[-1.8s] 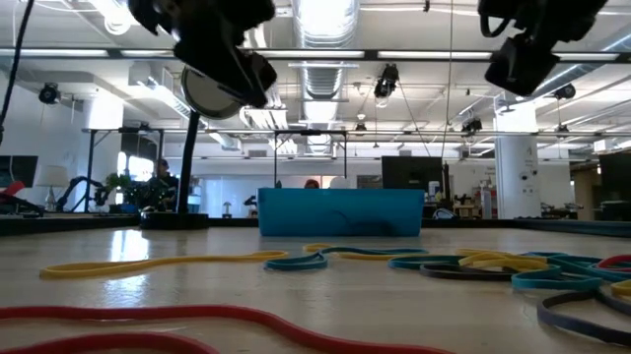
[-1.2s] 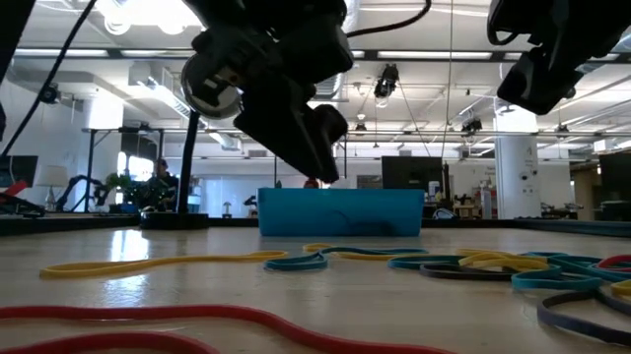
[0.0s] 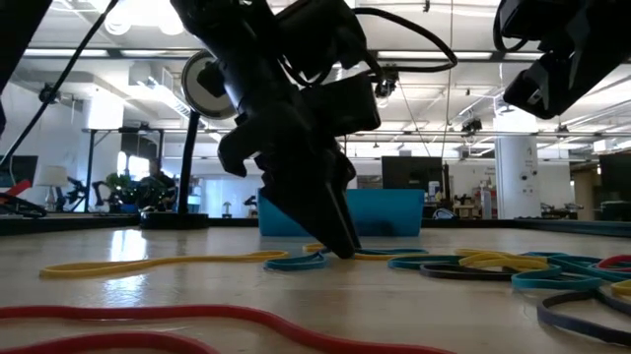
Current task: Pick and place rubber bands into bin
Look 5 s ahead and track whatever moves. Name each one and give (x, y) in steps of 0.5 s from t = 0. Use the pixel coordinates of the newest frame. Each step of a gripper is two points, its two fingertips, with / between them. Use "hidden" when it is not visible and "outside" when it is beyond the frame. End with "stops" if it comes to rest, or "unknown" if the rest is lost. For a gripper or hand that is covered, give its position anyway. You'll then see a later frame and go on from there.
teal rubber band: (340, 257) (340, 240) (344, 216) (357, 185) (350, 205) (383, 148) (346, 164) (345, 168) hidden hidden hidden
yellow rubber band: (361, 253) (365, 237) (362, 229) (337, 248) stops
robot's left gripper: (351, 254)/(344, 257) (346, 259)/(346, 259) (362, 189)/(362, 189) (347, 187)/(347, 187) (357, 177)/(357, 177) (382, 121)/(382, 121) (346, 144)/(346, 144) (342, 150)/(342, 150) (341, 154)/(346, 155) (341, 132)/(344, 129) (316, 80)/(315, 72)
robot's right gripper: (575, 96)/(556, 113) (579, 100)/(561, 115) (579, 100)/(561, 115) (569, 103)/(555, 114) (570, 105)/(556, 115) (570, 105)/(556, 115) (543, 102)/(533, 111) (530, 101)/(522, 108) (527, 102)/(519, 108) (532, 115)/(522, 122) (556, 146)/(536, 155)

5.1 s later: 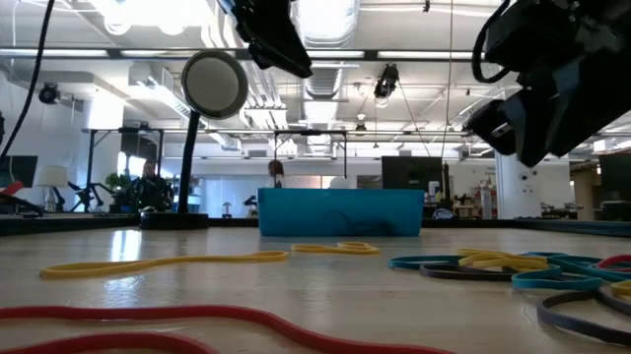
teal rubber band: (463, 261) (463, 261) (463, 261) (463, 261) (463, 261) (439, 202) (415, 143) (391, 104) (363, 139) (335, 175) hidden
robot's left gripper: (310, 76)/(309, 68) (279, 77)/(277, 68) (272, 73)/(270, 63) (271, 75)/(268, 65) (270, 75)/(268, 65) (271, 74)/(269, 65) (273, 75)/(271, 66) (278, 71)/(277, 62) (287, 64)/(287, 55) (291, 60)/(292, 51) (291, 61)/(292, 52)
robot's right gripper: (548, 156)/(527, 164) (546, 213)/(510, 220) (555, 260)/(518, 261) (540, 287)/(518, 282) (545, 272)/(545, 272) (528, 179)/(528, 179) (435, 73)/(435, 73) (387, 68)/(387, 68) (360, 121)/(360, 121) (330, 158)/(330, 158) (334, 158)/(336, 161)

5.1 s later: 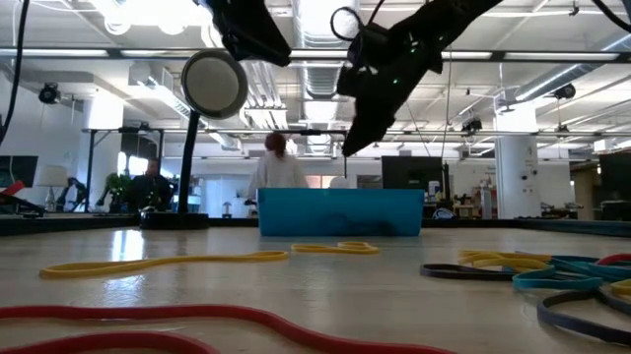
yellow rubber band: (337, 248) (337, 248) (337, 248) (337, 248) (337, 248) (339, 246) (334, 248) (330, 248) (329, 235) (331, 203) (328, 169)
robot's left gripper: (289, 63)/(289, 54) (231, 136)/(220, 127) (291, 181)/(280, 179) (339, 229)/(333, 233) (347, 221)/(342, 222) (354, 242)/(348, 243) (338, 252)/(327, 253) (315, 269)/(313, 270) (319, 242)/(319, 242) (340, 140)/(340, 140) (335, 98)/(335, 98)
robot's right gripper: (343, 150)/(343, 155) (418, 82)/(408, 95) (478, 53)/(467, 70) (515, 57)/(504, 76) (521, 56)/(510, 73) (519, 51)/(508, 68) (519, 54)/(509, 71) (518, 56)/(510, 69) (517, 57)/(510, 68) (515, 58)/(509, 68) (511, 59)/(505, 68)

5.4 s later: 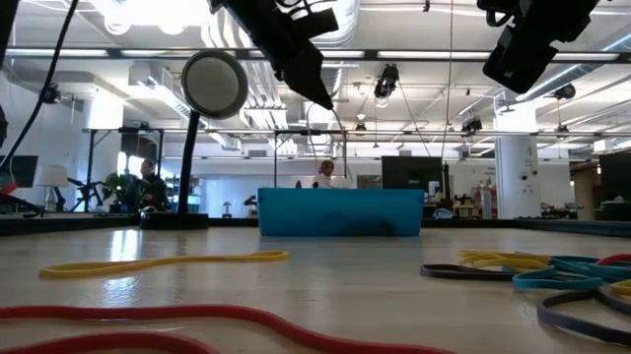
yellow rubber band: (326, 144) (323, 163) hidden hidden hidden hidden hidden hidden hidden hidden hidden
yellow rubber band: (503, 260) (503, 260) (503, 260) (503, 260) (503, 260) (503, 260) (503, 260) (503, 260) (502, 259) (495, 252) (489, 246)
robot's left gripper: (328, 105)/(328, 105) (320, 127)/(320, 127) (326, 154)/(327, 155) (323, 138)/(324, 135) (307, 112)/(302, 102) (313, 94)/(312, 81) (324, 57)/(325, 41) (274, 22)/(275, 4) (250, 9)/outside (246, 6)/outside outside
robot's right gripper: (507, 62)/(501, 70) (499, 61)/(494, 69) (495, 63)/(490, 71) (496, 66)/(491, 74) (513, 98)/(506, 106) (528, 115)/(509, 127) (512, 152)/(494, 162) (506, 188)/(488, 195) (469, 254)/(456, 257) (472, 273)/(460, 276) (461, 276)/(461, 276)

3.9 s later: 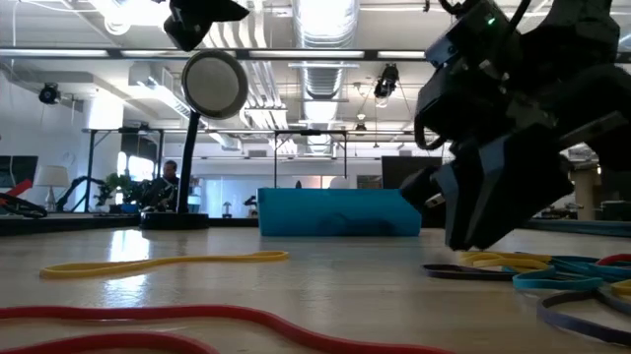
yellow rubber band: (503, 260) (496, 253) (490, 246) (483, 240) (423, 169) (363, 99) (353, 133) (350, 179) hidden hidden hidden
robot's left gripper: (250, 12)/outside (246, 6)/outside (246, 1)/outside outside outside outside outside outside outside (247, 32)/(239, 17) (182, 122)/(155, 104)
robot's right gripper: (471, 245)/(458, 249) (470, 270)/(458, 273) (463, 281)/(462, 281) (438, 197)/(438, 197) (373, 58)/(373, 58) (342, 50)/(342, 50) (344, 105)/(344, 105) (335, 160)/(335, 160) (335, 168)/(338, 169) (359, 119)/(356, 128) (403, 85)/(397, 96)

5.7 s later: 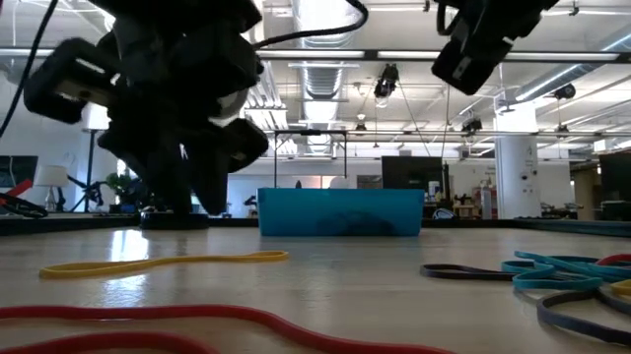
long yellow rubber band: (160, 264) (160, 264) (161, 264) (198, 259) (205, 256) (236, 234) (275, 207) (314, 180) (314, 141) (313, 157) hidden
robot's left gripper: (214, 212)/(187, 209) (263, 234)/(240, 234) (273, 258)/(253, 260) (318, 228)/(315, 231) (277, 242)/(268, 243) (253, 246)/(237, 240) (240, 250)/(240, 250) (305, 134)/(305, 134) (322, 77)/(322, 77) (315, 118)/(315, 118) (317, 141)/(318, 141)
robot's right gripper: (478, 43)/(470, 55) (510, 27)/(501, 39) (527, 37)/(518, 49) (529, 28)/(520, 41) (525, 32)/(516, 45) (524, 33)/(515, 45) (524, 33)/(515, 45) (518, 37)/(509, 48) (500, 45)/(492, 55) (466, 44)/(462, 53) (459, 43)/(456, 51)

